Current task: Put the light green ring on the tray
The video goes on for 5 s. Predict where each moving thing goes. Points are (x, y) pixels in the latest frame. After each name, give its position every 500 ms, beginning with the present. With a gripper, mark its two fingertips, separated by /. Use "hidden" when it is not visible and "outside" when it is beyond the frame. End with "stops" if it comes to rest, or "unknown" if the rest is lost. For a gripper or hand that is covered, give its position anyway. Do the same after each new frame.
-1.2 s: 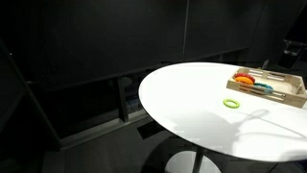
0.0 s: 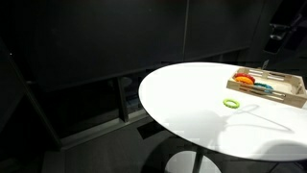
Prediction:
gripper: (290, 50)/(271, 52) (274, 44)/(252, 44) (259, 50)/(239, 51) (251, 58)/(232, 59) (251, 59)/(231, 60) (250, 71)/(231, 73) (246, 85)/(228, 87) (242, 95)/(225, 97) (242, 99)/(224, 102) (242, 100)/(225, 103) (242, 102)/(225, 105)

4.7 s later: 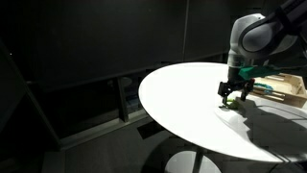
light green ring: (231, 103) (231, 103) (230, 99) (229, 82) (235, 70) (243, 63) (247, 69) (247, 79) stops
gripper: (242, 101)/(225, 103) (242, 102)/(225, 105) (238, 100)/(225, 102) (236, 83)/(223, 84) (242, 70)/(228, 69) (250, 65)/(236, 65) (255, 72)/(240, 71) (258, 77)/(239, 76) (257, 79)/(237, 78) (264, 70)/(245, 70) (265, 57)/(248, 59)

